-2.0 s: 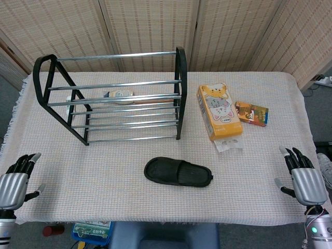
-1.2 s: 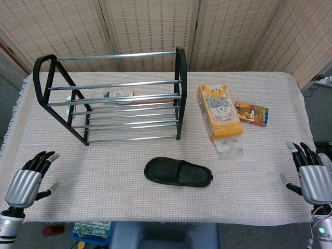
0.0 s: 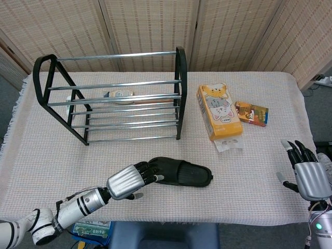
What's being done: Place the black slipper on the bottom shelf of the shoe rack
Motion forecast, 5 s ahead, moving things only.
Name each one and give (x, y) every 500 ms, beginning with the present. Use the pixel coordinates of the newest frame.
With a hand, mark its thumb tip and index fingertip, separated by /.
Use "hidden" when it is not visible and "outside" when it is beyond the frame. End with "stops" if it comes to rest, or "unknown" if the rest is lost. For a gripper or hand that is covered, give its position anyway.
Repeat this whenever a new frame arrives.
black slipper: (178, 172) (178, 172) (178, 172) (176, 174) (155, 173) (137, 172) (133, 172) stops
left robot hand: (143, 195)/(163, 177) (161, 192)/(181, 178) (175, 186)/(185, 178) (175, 185)/(180, 178) (151, 183)/(155, 175) (133, 181)/(136, 172) (127, 186)/(138, 174) (124, 189)/(135, 178) (129, 194)/(140, 185) (136, 195)/(145, 188) (137, 196)/(147, 189)

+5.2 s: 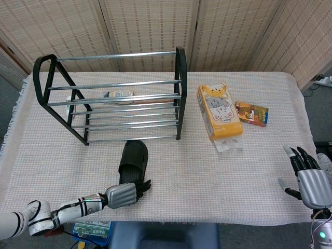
black slipper: (133, 172) (136, 175) (128, 175) (124, 169) (122, 154) (122, 135) (123, 130) (123, 127) (120, 123) stops
left robot hand: (137, 197)/(147, 189) (138, 200)/(146, 197) (132, 202)/(139, 199) (129, 196)/(136, 192) (130, 179)/(137, 175) (132, 160)/(138, 156) (133, 154)/(139, 149) (133, 150)/(139, 144) (130, 146)/(136, 141) (127, 147)/(135, 139) (125, 153)/(135, 143)
right robot hand: (279, 179)/(284, 146) (278, 178)/(283, 146) (273, 177)/(277, 145) (273, 178)/(276, 145) (277, 179)/(282, 145) (283, 179)/(289, 146) stops

